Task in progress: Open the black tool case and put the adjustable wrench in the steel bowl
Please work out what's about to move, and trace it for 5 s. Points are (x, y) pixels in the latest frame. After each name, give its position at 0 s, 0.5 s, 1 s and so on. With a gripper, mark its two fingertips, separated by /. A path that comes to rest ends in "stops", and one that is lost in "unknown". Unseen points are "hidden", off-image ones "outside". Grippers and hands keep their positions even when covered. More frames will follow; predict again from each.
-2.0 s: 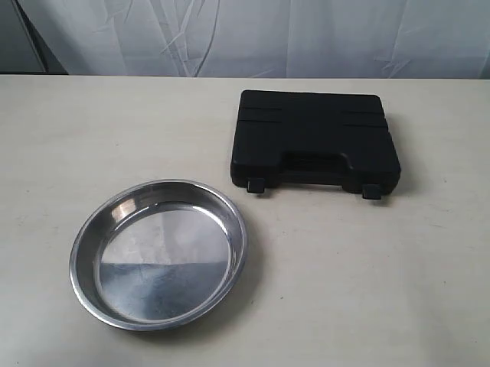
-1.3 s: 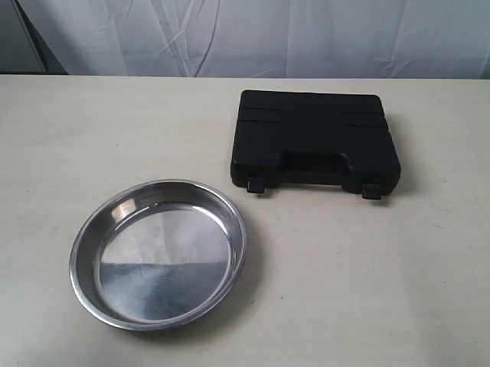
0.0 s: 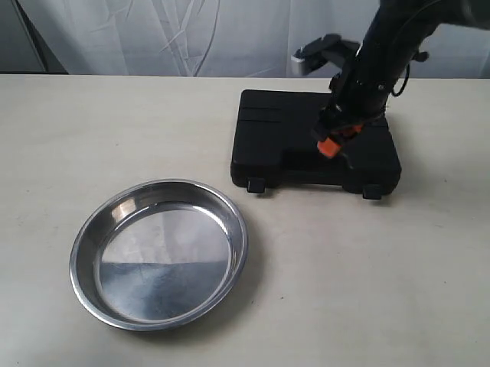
black tool case: (315, 142) (315, 142) (317, 144) (325, 154) (332, 165) (360, 163) (383, 158) (377, 152) (392, 150) (398, 165) (398, 170)
black-handled adjustable wrench: hidden hidden hidden hidden hidden hidden (368, 180) (355, 179) (358, 181) stops
robot's right gripper: (323, 152)/(342, 137) (314, 177)/(331, 160) (316, 190)/(327, 177) (314, 184)/(325, 173) (315, 169)/(324, 162) (392, 92)/(404, 84) (360, 84)/(371, 83) (403, 50)/(413, 47) (479, 37)/(488, 33) (405, 70)/(405, 70) (319, 153)/(319, 153)

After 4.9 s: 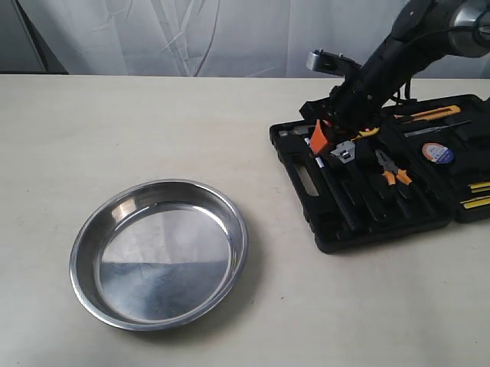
black-handled adjustable wrench: (359, 181) (359, 181) (359, 181) (359, 181) (359, 181) (352, 163) (286, 144) (174, 253) (174, 241) (174, 246) (174, 253)
robot's right gripper: (314, 150)/(314, 150) (398, 181)/(398, 181) (369, 120)/(369, 120) (334, 156)/(364, 156) (344, 175)/(373, 174) (340, 165)/(353, 165) (264, 133)/(277, 133) (147, 254)/(162, 244) (147, 239)/(160, 229) (158, 230)/(164, 225) (260, 155)/(260, 155)

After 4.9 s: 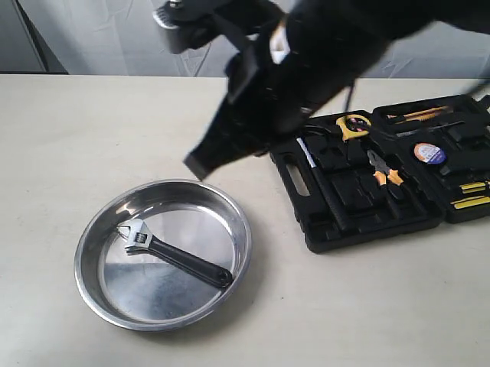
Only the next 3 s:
robot's right gripper: (222, 146)/(222, 146) (380, 150)/(380, 150) (453, 144)/(453, 144) outside outside stops

